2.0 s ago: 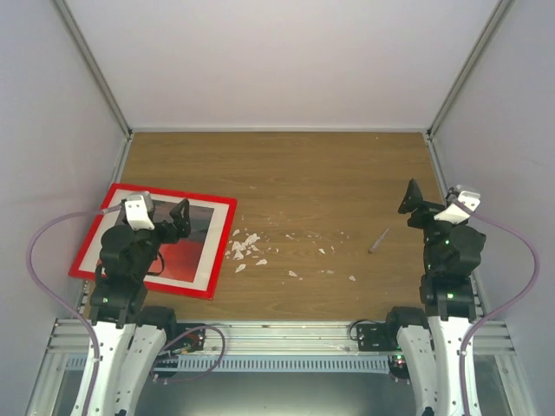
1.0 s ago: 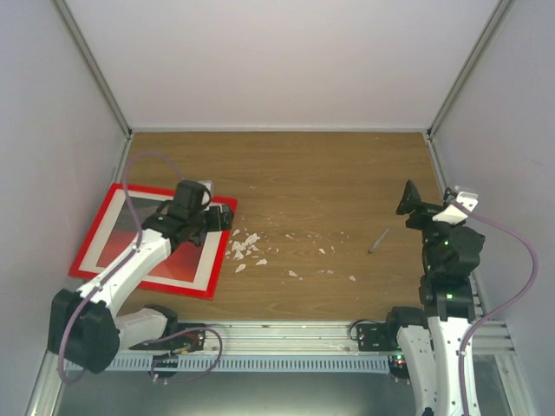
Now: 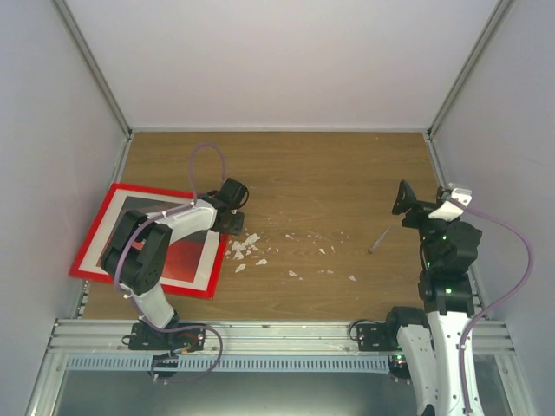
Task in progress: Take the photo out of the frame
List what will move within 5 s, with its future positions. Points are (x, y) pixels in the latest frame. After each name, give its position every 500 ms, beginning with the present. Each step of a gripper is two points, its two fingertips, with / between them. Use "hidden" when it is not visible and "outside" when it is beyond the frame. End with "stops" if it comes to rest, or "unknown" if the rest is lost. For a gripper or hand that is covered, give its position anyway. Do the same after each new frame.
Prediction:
red picture frame: (158, 238) (173, 233) (226, 218) (242, 217) (242, 217) (242, 217) (243, 216) (256, 208) (273, 202) (277, 200) (277, 200)
robot's left gripper: (224, 224)/(235, 226) (242, 224)/(247, 227) (288, 237)/(292, 241) (295, 230)/(305, 241) (222, 231)/(247, 232) (196, 262)/(220, 250) (209, 260)/(228, 252) (218, 244)/(237, 238) (229, 223)/(249, 217) (225, 234)/(245, 230) (228, 244)/(241, 241)
robot's right gripper: (403, 181)/(438, 188) (399, 182)/(434, 187) (396, 182)/(430, 187) (388, 182)/(421, 186) (339, 197)/(365, 193) (308, 211)/(330, 204) (298, 222)/(316, 215) (306, 230)/(325, 223) (314, 235)/(338, 231) (305, 236)/(332, 227) (284, 250)/(308, 229)

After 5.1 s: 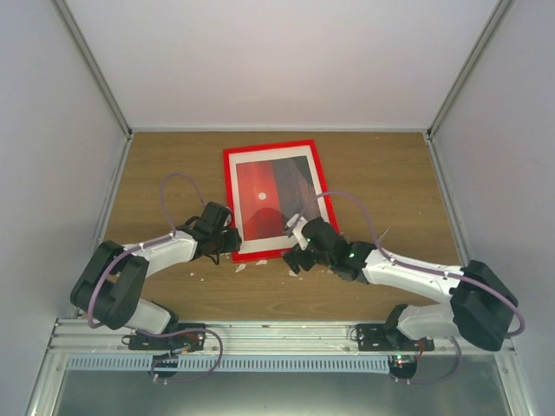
red picture frame: (277, 200) (277, 201) (277, 202) (278, 202) (279, 200) (279, 195) (275, 186) (264, 172) (286, 167) (287, 175) (277, 189)
robot's left gripper: (229, 243)/(241, 241) (228, 243)/(234, 242) (227, 238)/(233, 238) (226, 239)/(232, 238) (226, 238)/(232, 237) (218, 221)/(228, 218) (193, 209)/(211, 203) (183, 211)/(203, 201) (195, 227)/(214, 216) (203, 236)/(222, 225) (205, 237)/(224, 226)
robot's right gripper: (282, 254)/(305, 231) (271, 273)/(286, 244) (273, 275)/(284, 247) (273, 260)/(281, 242) (272, 250)/(276, 239) (272, 237)/(274, 232) (271, 223)/(274, 218) (274, 205)/(280, 200) (307, 194)/(314, 192) (319, 203)/(323, 205) (307, 216)/(310, 219)

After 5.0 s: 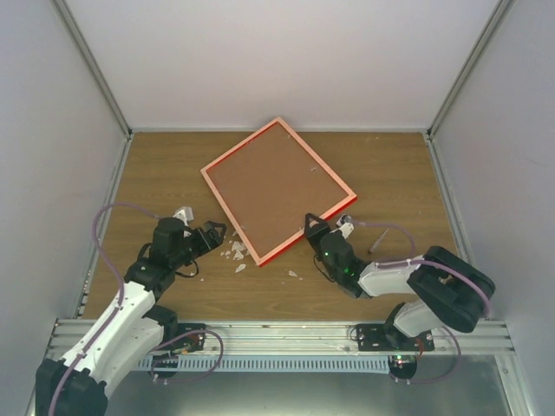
red picture frame: (277, 189) (270, 204) (270, 205) (270, 205) (270, 205) (270, 205) (269, 209) (270, 223) stops
robot's left gripper: (205, 238)/(224, 226) (206, 244)/(226, 233) (207, 245)/(227, 233) (209, 248)/(229, 237) (214, 248)/(234, 236) (220, 243)/(241, 232) (226, 240)/(248, 231) (219, 250)/(241, 241) (207, 244)/(231, 233) (203, 241)/(228, 231) (211, 243)/(235, 235)
robot's right gripper: (307, 216)/(309, 220) (301, 234)/(306, 242) (292, 228)/(307, 246) (298, 224)/(322, 236) (321, 190)/(347, 194) (310, 202)/(334, 202) (305, 218)/(328, 215) (305, 245)/(329, 242) (326, 225)/(354, 228) (368, 225)/(393, 236) (372, 240)/(384, 245)

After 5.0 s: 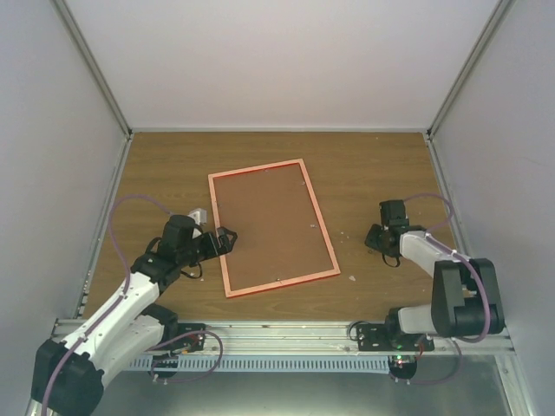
small clear-handled screwdriver: (378, 242) (375, 244) (341, 240) (307, 236) (273, 232) (265, 236) (256, 236) (252, 243) (250, 244) (250, 243) (255, 239)
robot's left gripper: (212, 243)/(236, 235) (223, 243)/(244, 235) (244, 242)/(261, 237) (266, 241)/(278, 237) (267, 234)/(276, 230) (264, 230)/(267, 229) (257, 230)/(258, 229) (252, 239)/(253, 237) (252, 238)/(253, 237) (251, 241)/(252, 238) (225, 235)/(236, 225)
robot's right gripper: (372, 240)/(383, 245) (372, 241)/(375, 242) (345, 223)/(348, 223) (296, 227)/(299, 226) (273, 237)/(275, 234) (266, 241)/(268, 239) (264, 248)/(269, 240) (262, 249)/(268, 240) (256, 256)/(261, 247) (257, 252)/(258, 249) (262, 248)/(264, 245)

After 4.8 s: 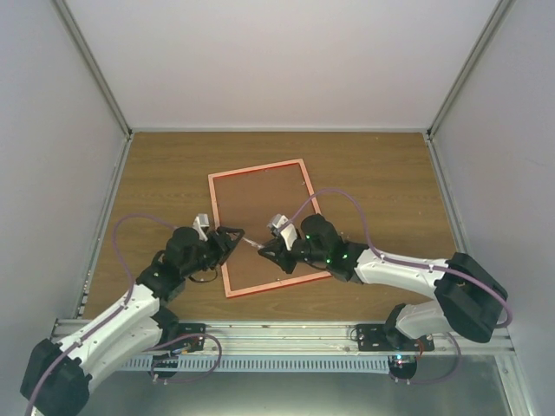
red picture frame: (270, 227) (270, 227) (270, 227) (270, 227) (270, 227) (273, 228) (276, 229) (277, 229) (277, 229) (284, 235) (286, 244)
small clear-handled screwdriver: (251, 243) (261, 233) (253, 250) (251, 253) (248, 255) (248, 256) (248, 256) (249, 257) (250, 254) (259, 241) (263, 230)
robot's left gripper: (235, 241)/(242, 231) (213, 240)/(230, 232) (210, 247)/(224, 240) (219, 247)/(224, 244) (221, 246)/(225, 244) (224, 247)/(229, 245) (225, 247)/(230, 245) (226, 247)/(231, 245) (227, 247)/(231, 245) (232, 250)/(237, 248) (231, 260)/(237, 258)
robot's right gripper: (260, 251)/(261, 248) (268, 241)/(270, 239) (260, 257)/(262, 255) (254, 259)/(256, 257) (254, 263)/(255, 261) (254, 259)/(256, 257) (254, 265)/(256, 263) (255, 265)/(257, 263) (256, 263)/(258, 260) (262, 247)/(265, 245) (268, 237)/(271, 235)

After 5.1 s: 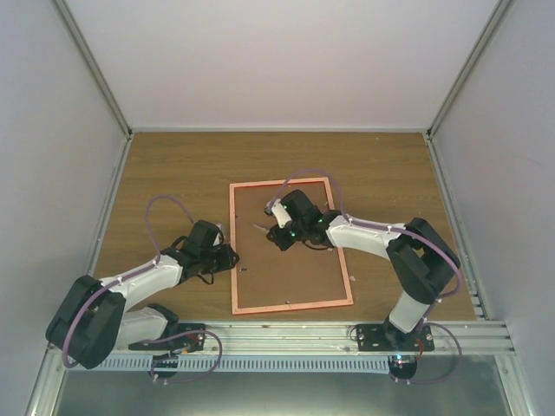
red picture frame: (286, 245) (286, 245) (286, 245) (286, 245) (285, 245) (285, 246) (285, 248) (279, 245) (277, 237) stops
small clear-handled screwdriver: (264, 229) (257, 227) (251, 225) (251, 224) (250, 223) (255, 219) (262, 214) (269, 212) (279, 208) (287, 211) (288, 212)
robot's left gripper: (230, 260)/(238, 258) (229, 238)/(240, 235) (231, 238)/(236, 236) (232, 237)/(236, 236) (232, 237)/(236, 236) (232, 238)/(236, 236) (231, 240)/(235, 238) (223, 250)/(227, 247) (226, 257)/(235, 247) (207, 212)/(235, 203) (207, 192)/(234, 192)
robot's right gripper: (268, 237)/(271, 235) (259, 230)/(261, 228) (256, 232)/(258, 230) (255, 230)/(257, 228) (255, 229)/(257, 227) (259, 222)/(262, 221) (264, 220)/(266, 219) (272, 218)/(275, 217) (280, 215)/(283, 213) (288, 217)/(291, 216) (291, 218)/(293, 217)

